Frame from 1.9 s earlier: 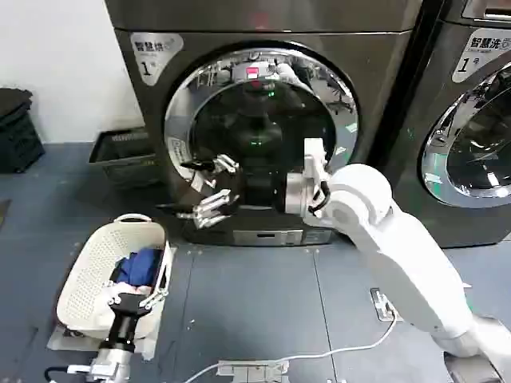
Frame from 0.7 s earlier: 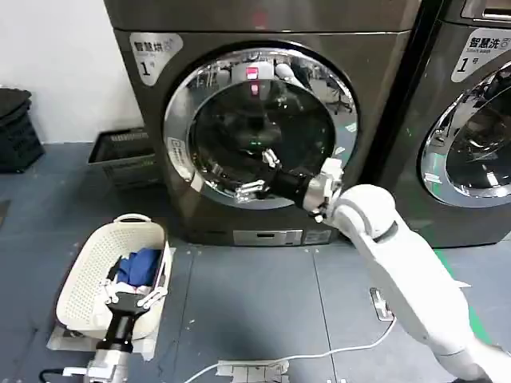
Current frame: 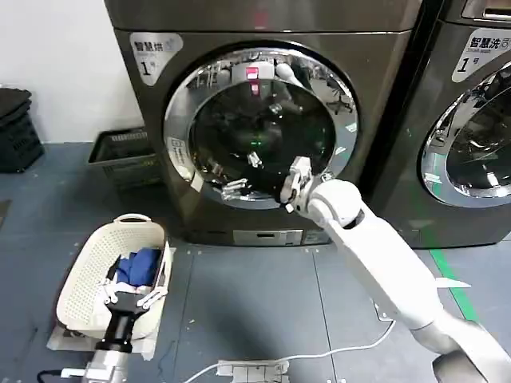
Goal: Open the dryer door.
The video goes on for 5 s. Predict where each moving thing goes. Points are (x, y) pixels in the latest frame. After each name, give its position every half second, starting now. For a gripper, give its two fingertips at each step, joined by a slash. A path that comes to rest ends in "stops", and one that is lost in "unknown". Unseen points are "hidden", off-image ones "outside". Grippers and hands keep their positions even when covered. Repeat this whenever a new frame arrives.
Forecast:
round chrome-rimmed glass dryer door: (261, 128) (261, 128) (261, 128) (261, 128) (261, 128) (261, 128) (261, 128) (259, 129) (253, 133) (246, 141) (240, 152)
left gripper: (120, 255)/(164, 263) (121, 256)/(165, 264) (121, 257)/(166, 265) (121, 257)/(166, 265) (121, 258)/(167, 266) (121, 259)/(167, 267) (121, 260)/(168, 268) (120, 260)/(167, 268) (109, 260)/(157, 271) (75, 254)/(123, 265) (52, 234)/(98, 238)
right gripper: (205, 183)/(229, 153) (197, 179)/(221, 152) (184, 176)/(208, 150) (174, 174)/(200, 148) (169, 173)/(195, 148) (165, 172)/(190, 147) (160, 169)/(185, 145) (155, 172)/(180, 148) (150, 186)/(176, 159) (149, 212)/(172, 179) (151, 242)/(170, 202)

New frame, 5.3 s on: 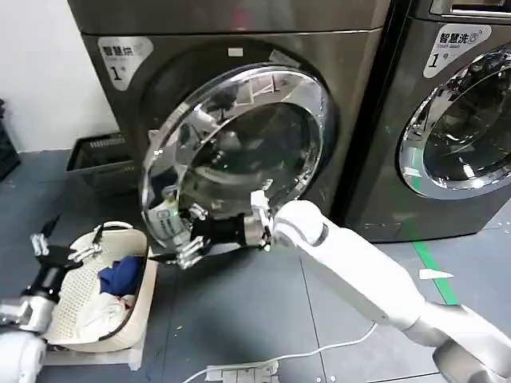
round chrome-rimmed glass dryer door: (237, 159) (246, 170) (260, 179) (271, 184) (280, 188) (299, 196) (326, 207) (363, 216) (409, 218) (441, 208) (457, 192)
left gripper: (58, 215)/(103, 222) (87, 196)/(128, 206) (135, 184)/(167, 204) (181, 185)/(206, 211) (224, 188)/(245, 219) (255, 191)/(273, 229) (278, 191)/(297, 236) (305, 189)/(325, 234) (335, 187)/(353, 230) (359, 184)/(376, 223) (370, 178)/(388, 216)
right gripper: (148, 258)/(169, 214) (172, 286)/(186, 233) (200, 304)/(209, 246) (238, 295)/(248, 243) (277, 280)/(291, 237) (328, 267)/(347, 232) (396, 258)/(424, 233) (444, 256)/(484, 239) outside outside outside

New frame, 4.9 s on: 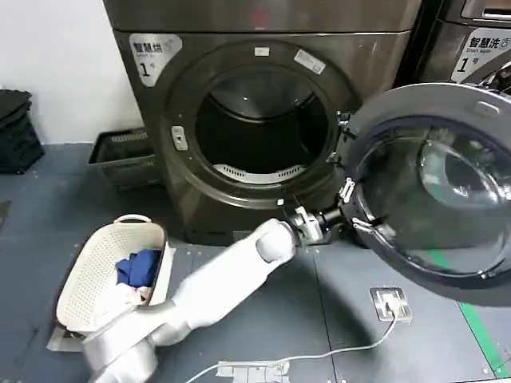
round chrome-rimmed glass dryer door: (457, 194) (458, 185) (460, 175) (461, 166) stops
left gripper: (370, 179)/(388, 216) (368, 176)/(386, 214) (366, 173)/(385, 213) (363, 171)/(383, 211) (262, 161)/(294, 191) (152, 200)/(186, 208) (128, 247)/(149, 232) (95, 274)/(126, 252) (81, 283)/(114, 260) (77, 287)/(108, 263) (73, 290)/(103, 264)

